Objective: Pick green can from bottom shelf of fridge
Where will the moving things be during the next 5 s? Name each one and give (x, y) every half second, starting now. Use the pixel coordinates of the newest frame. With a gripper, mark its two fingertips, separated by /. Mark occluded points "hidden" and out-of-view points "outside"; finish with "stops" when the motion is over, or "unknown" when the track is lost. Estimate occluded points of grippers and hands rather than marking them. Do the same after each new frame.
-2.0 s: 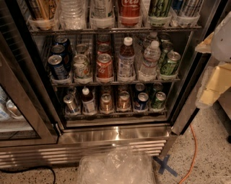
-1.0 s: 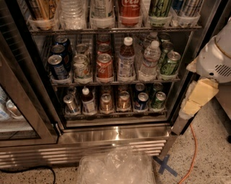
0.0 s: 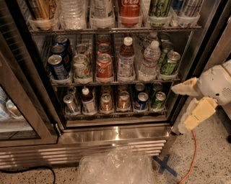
robot gripper: (172, 88)/(181, 131) (167, 92)/(181, 134) (165, 96)/(179, 139) (160, 112)/(169, 157) (156, 117)/(161, 162) (156, 117)/(155, 160) (160, 116)/(151, 155) (163, 117)/(148, 153) (160, 123)/(145, 157) (156, 130)/(143, 161) (153, 135)/(141, 165)

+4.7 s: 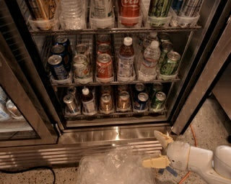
robot gripper: (155, 132)/(142, 163) (152, 136)/(140, 165) (153, 137)/(139, 165) (157, 141)/(136, 163) (160, 141)/(137, 161) (165, 140)/(137, 159) (175, 138)/(140, 155) (176, 136)/(139, 152) (178, 126)/(138, 133) (182, 126)/(141, 134) (179, 124)/(139, 132)

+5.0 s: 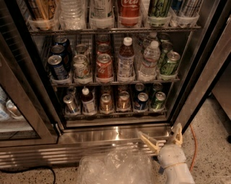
robot gripper: (179, 124)/(139, 132) (171, 118)/(132, 126) (168, 116)/(131, 123) (168, 117)/(131, 123) (167, 118)/(132, 122) (168, 116)/(132, 119) (169, 116)/(134, 116) (171, 114)/(136, 114) (177, 113)/(140, 111) (173, 111)/(143, 109) (176, 111)/(141, 108)

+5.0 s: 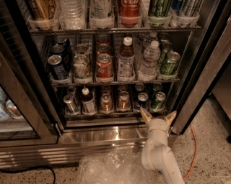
robot gripper: (176, 111)/(141, 108) (174, 110)/(143, 107) (172, 109)/(145, 106) (171, 107)/(147, 105) (169, 104)/(147, 101) (168, 100)/(147, 98) (169, 98)/(147, 95) (172, 96)/(149, 91) (169, 95)/(150, 92) stops

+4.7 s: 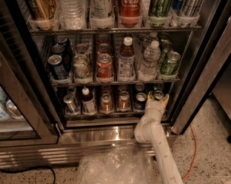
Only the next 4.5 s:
green soda can: (158, 99) (158, 99) (159, 97) (160, 96) (161, 99) (162, 102) (162, 103) (161, 106) (162, 108) (162, 109)
green soda can: (157, 90) (157, 91) (157, 93) (157, 96) (158, 98) stops
robot gripper: (168, 95)/(150, 92) (168, 95)/(150, 92) (169, 94)/(151, 92) (169, 93)/(152, 91) (170, 95)/(153, 94) (171, 98)/(153, 97) (171, 98)/(153, 97) (170, 101)/(152, 101) (170, 102)/(152, 102) (170, 103)/(152, 103)

